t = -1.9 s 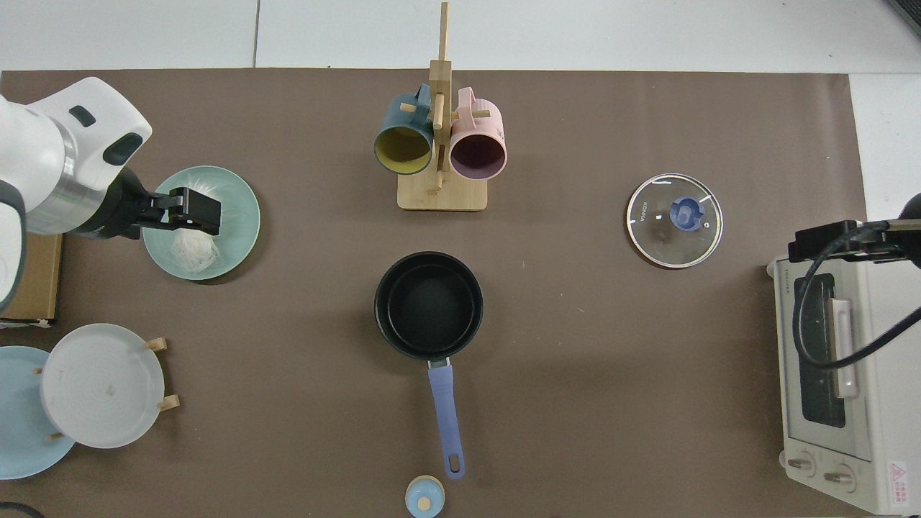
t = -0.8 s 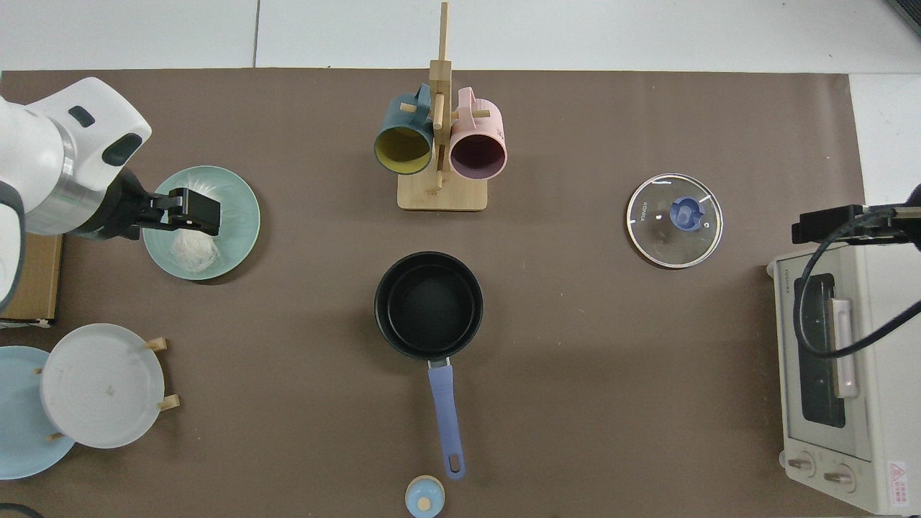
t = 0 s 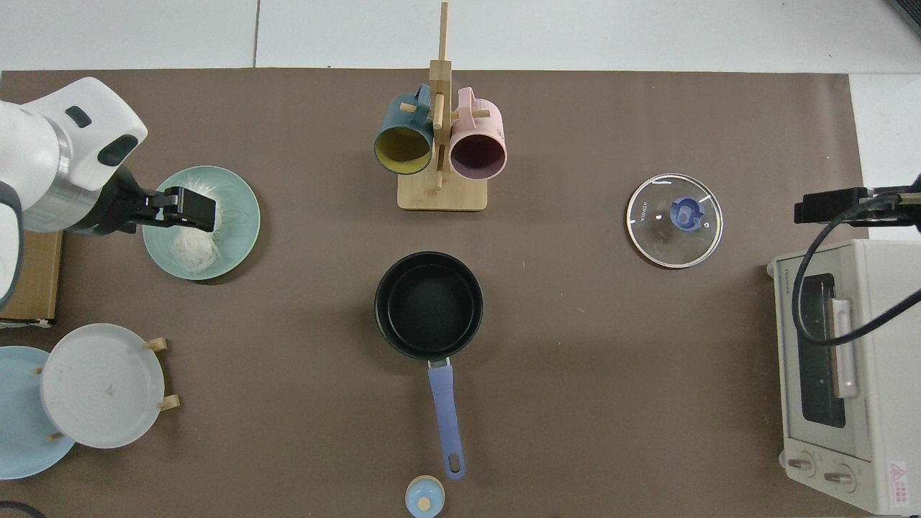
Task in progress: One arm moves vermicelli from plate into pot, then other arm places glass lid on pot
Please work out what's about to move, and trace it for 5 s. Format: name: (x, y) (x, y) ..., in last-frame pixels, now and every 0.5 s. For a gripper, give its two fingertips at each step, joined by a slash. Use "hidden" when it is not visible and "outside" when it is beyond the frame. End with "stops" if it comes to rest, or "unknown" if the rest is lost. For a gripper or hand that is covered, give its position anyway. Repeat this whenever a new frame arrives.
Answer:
white vermicelli bundle: (197, 230) (197, 230) (197, 230) (197, 230) (197, 230) (197, 230) (197, 230) (197, 230) (200, 234) (231, 251) (304, 284)
robot's left gripper: (193, 207)/(123, 207) (198, 211)/(134, 214) (191, 217)/(132, 223) (192, 209)/(136, 220) (197, 199)/(143, 210) (210, 197)/(158, 208) (220, 199)/(168, 206) (218, 205)/(179, 210) (196, 208)/(177, 211) (231, 214)/(208, 218) (352, 263)/(328, 270)
robot's right gripper: (888, 211)/(809, 208) (892, 213)/(814, 209) (850, 220)/(780, 214) (820, 220)/(755, 213) (778, 219)/(719, 214) (754, 208)/(698, 204) (722, 207)/(670, 204) (717, 218)/(666, 216) (712, 223)/(663, 220) (694, 226)/(672, 225) (699, 217)/(676, 216)

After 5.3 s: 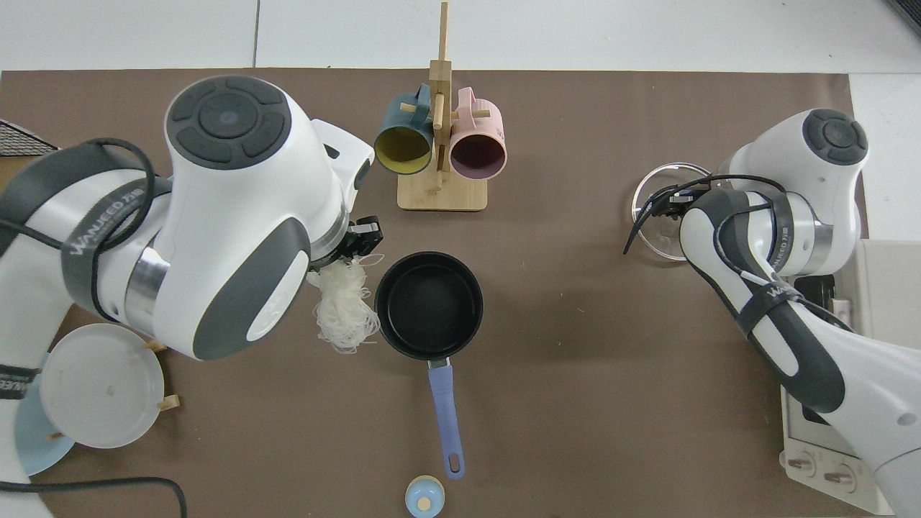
white vermicelli bundle: (344, 302) (426, 316) (433, 317) (435, 315) (434, 310) (430, 304) (429, 304) (429, 304) (429, 304) hidden hidden
glass lid with blue knob: (679, 211) (699, 204) (706, 211) (720, 233) (721, 265) (703, 284) (680, 281) (589, 289) (455, 300) (433, 291) (428, 291)
robot's left gripper: (374, 266)/(352, 276) (419, 283)/(400, 294) (425, 288)/(406, 298) (426, 282)/(409, 293) (433, 288)/(415, 299) (428, 270)/(378, 293) (312, 220)/(248, 232) (200, 209)/(130, 217) (228, 215)/(155, 218) (215, 215)/(139, 220) (218, 216)/(143, 220)
robot's right gripper: (706, 210)/(683, 208) (720, 212)/(695, 210) (732, 217)/(705, 216) (746, 249)/(718, 248) (736, 294)/(708, 292) (729, 293)/(701, 292) (661, 293)/(633, 290) (541, 311)/(513, 305) (468, 307)/(442, 298) (446, 293)/(421, 285) (439, 294)/(415, 287)

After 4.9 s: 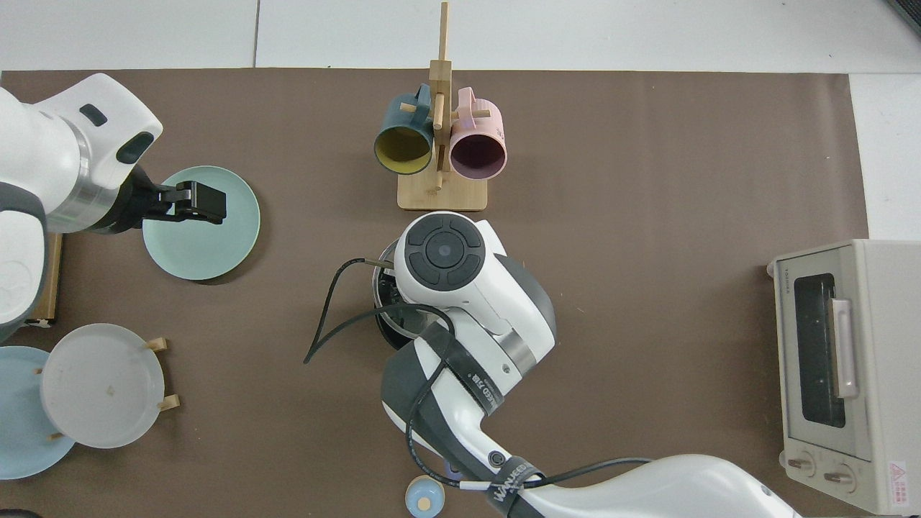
robot's right gripper: (441, 293)/(417, 286) (436, 298)/(411, 291) (439, 307)/(415, 300) (439, 312)/(415, 306) (442, 313)/(417, 308) (442, 314)/(417, 309) (446, 314)/(419, 308) (457, 307)/(401, 298) (480, 277)/(419, 263) (590, 217)/(526, 210) (728, 187)/(663, 192)

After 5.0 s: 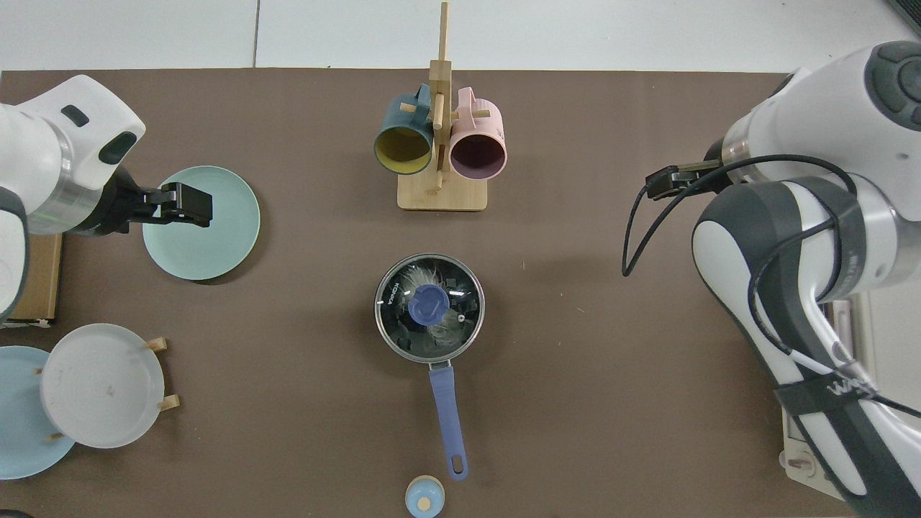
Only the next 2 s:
robot's right gripper: (723, 187)/(659, 193) (744, 182)/(678, 190) (827, 167)/(753, 170) (892, 221)/(814, 220) (920, 224)/(841, 219)

